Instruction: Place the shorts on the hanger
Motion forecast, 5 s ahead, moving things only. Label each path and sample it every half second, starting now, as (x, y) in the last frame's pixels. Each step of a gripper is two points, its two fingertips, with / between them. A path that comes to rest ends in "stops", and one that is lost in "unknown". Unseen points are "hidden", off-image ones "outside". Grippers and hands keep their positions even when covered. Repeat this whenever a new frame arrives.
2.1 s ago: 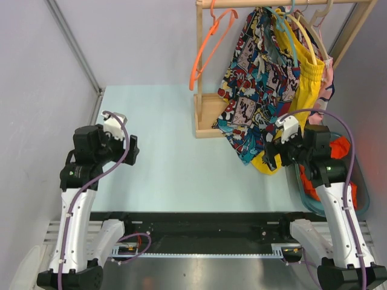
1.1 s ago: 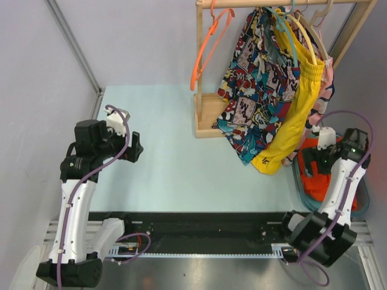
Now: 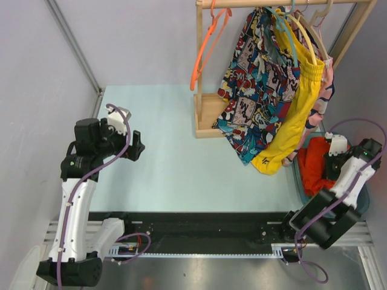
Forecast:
orange shorts: (326, 170) (301, 167) (256, 163) (208, 149) (211, 163) (210, 163) (203, 162) (197, 161) (198, 173) (199, 179) (200, 178)
robot's left gripper: (124, 138)/(144, 146) (124, 133)/(144, 141) (125, 131)/(145, 138) (128, 132)/(147, 139) (134, 143)/(151, 153) (124, 143)/(141, 145) (123, 143)/(138, 144) (122, 130)/(139, 137) (130, 141)/(144, 152) (128, 146)/(142, 148) (118, 146)/(132, 145)
robot's right gripper: (324, 176)/(324, 176) (287, 157)/(287, 157) (252, 154)/(252, 154) (215, 140)/(215, 140) (229, 166)/(239, 154) (192, 192)/(190, 171) (192, 167)/(192, 167) (195, 134)/(195, 134) (191, 155)/(194, 142) (175, 179)/(177, 160) (165, 190)/(169, 175)

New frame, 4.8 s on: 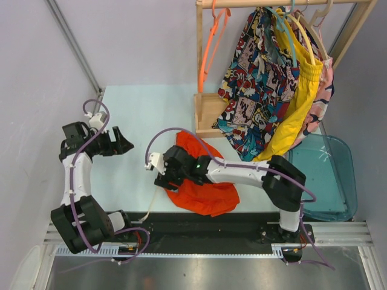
orange shorts: (200, 178) (200, 178) (204, 169) (216, 176) (218, 176) (218, 178) (207, 157) (202, 157) (202, 180) stops
robot's left gripper: (119, 147)/(133, 145) (118, 147)/(133, 145) (124, 142)/(138, 144) (162, 139)/(171, 145) (184, 131)/(193, 135) (190, 148)/(190, 148) (158, 125)/(158, 125) (154, 135)/(154, 135) (162, 181)/(162, 183) (160, 163)/(163, 181) (164, 92)/(181, 108)
robot's right gripper: (166, 187)/(170, 171) (169, 185)/(169, 183) (196, 139)/(196, 139) (232, 152)/(232, 152) (238, 153)/(238, 153) (241, 152)/(241, 152) (244, 116)/(244, 116) (243, 115)/(243, 115) (233, 178)/(233, 178) (239, 188)/(236, 167) (230, 144)/(245, 124)

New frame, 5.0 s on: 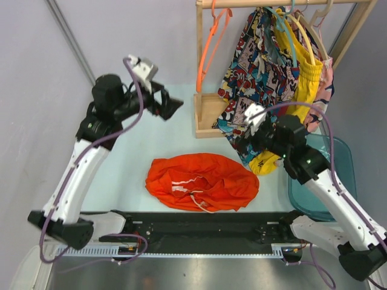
orange plastic hanger: (213, 42) (209, 41) (212, 42) (212, 32) (209, 58) (180, 113) (162, 125) (154, 120) (152, 118) (175, 113) (182, 161)
robot's left gripper: (165, 87)/(183, 102) (192, 67)/(210, 72) (202, 62)/(213, 64) (208, 50)/(209, 50) (202, 74)/(204, 75) (175, 129)/(176, 130) (151, 146)/(152, 147) (148, 144)/(149, 145) (148, 143)/(149, 144) (145, 144)/(158, 166) (149, 141)/(161, 167)
robot's right gripper: (231, 141)/(247, 123) (244, 122)/(264, 112) (244, 123)/(262, 113) (244, 123)/(263, 112) (246, 123)/(265, 112) (239, 117)/(256, 110) (200, 130)/(211, 131) (184, 118)/(191, 122) (177, 118)/(177, 118) (196, 117)/(196, 117) (204, 157)/(204, 157)

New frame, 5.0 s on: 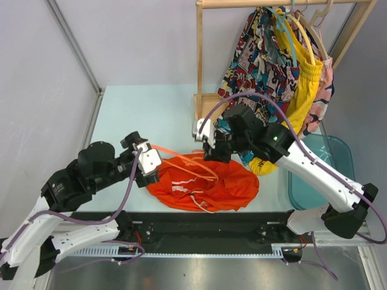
orange plastic hanger: (183, 162) (188, 173) (198, 176) (210, 180) (211, 180) (214, 178) (224, 180) (229, 178) (223, 179) (217, 176) (206, 174)
robot's left gripper: (149, 141)/(161, 167) (162, 174)/(162, 183) (163, 181)/(164, 182) (173, 185)/(173, 187) (176, 185)/(176, 187) (178, 183)/(178, 184) (167, 160)/(174, 181) (164, 167)/(167, 179) (165, 175)/(165, 178) (163, 176)/(163, 179) (165, 171)/(165, 181)
robot's right gripper: (204, 158)/(204, 158) (211, 169)/(211, 169) (221, 172)/(224, 146) (213, 173)/(212, 156) (224, 182)/(223, 158) (217, 176)/(217, 174) (228, 182)/(228, 181) (229, 177)/(229, 176) (225, 178)/(225, 177) (219, 175)/(219, 174) (209, 173)/(209, 173)

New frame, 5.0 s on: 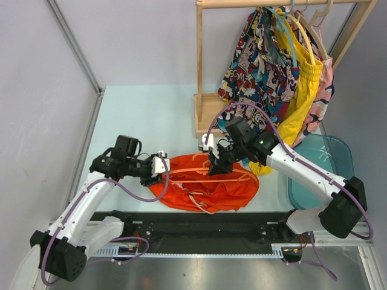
orange plastic hanger: (206, 174) (205, 171) (204, 168) (203, 166) (203, 165) (202, 165) (201, 164) (196, 163) (196, 167) (198, 166) (201, 164)
robot's left gripper: (165, 171)/(166, 182) (167, 177)/(168, 179) (169, 176)/(169, 178) (169, 176)/(169, 178) (168, 176)/(168, 178) (168, 176)/(168, 178) (168, 177)/(168, 179) (161, 176)/(161, 178) (158, 177)/(159, 179) (162, 172)/(162, 175) (162, 169)/(163, 171)
robot's right gripper: (208, 173)/(208, 173) (207, 172)/(207, 171) (216, 177)/(217, 164) (218, 186)/(219, 179) (234, 184)/(235, 182) (241, 182)/(242, 178) (237, 188)/(238, 182) (248, 171)/(248, 171) (250, 165)/(250, 165) (250, 163)/(250, 163) (251, 159)/(251, 159)

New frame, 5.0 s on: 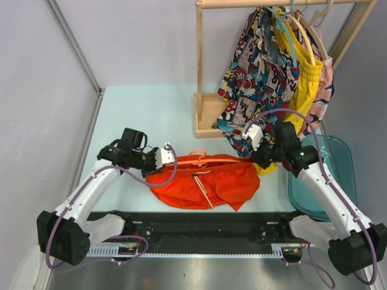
orange shorts: (205, 181) (204, 182) (204, 182) (205, 181) (206, 182) (211, 162) (229, 126) (236, 91) (242, 82) (239, 78) (242, 83)
orange plastic hanger: (201, 164) (201, 166) (203, 165) (204, 165) (206, 164) (226, 134) (248, 83) (257, 40) (260, 29) (259, 26) (256, 28)
robot's left gripper: (162, 169)/(163, 171) (164, 170)/(164, 172) (165, 165)/(165, 167) (165, 166)/(165, 168) (167, 160)/(167, 168) (164, 125)/(172, 148) (163, 123)/(172, 146) (162, 130)/(171, 153) (161, 134)/(170, 156) (159, 135)/(169, 157) (157, 128)/(169, 147)
robot's right gripper: (251, 159)/(251, 159) (246, 160)/(250, 153) (238, 163)/(242, 148) (227, 172)/(227, 162) (227, 167)/(227, 166) (253, 151)/(254, 150) (262, 107)/(263, 106) (266, 62)/(267, 62) (266, 45)/(266, 45) (261, 43)/(265, 43) (261, 46)/(286, 39)

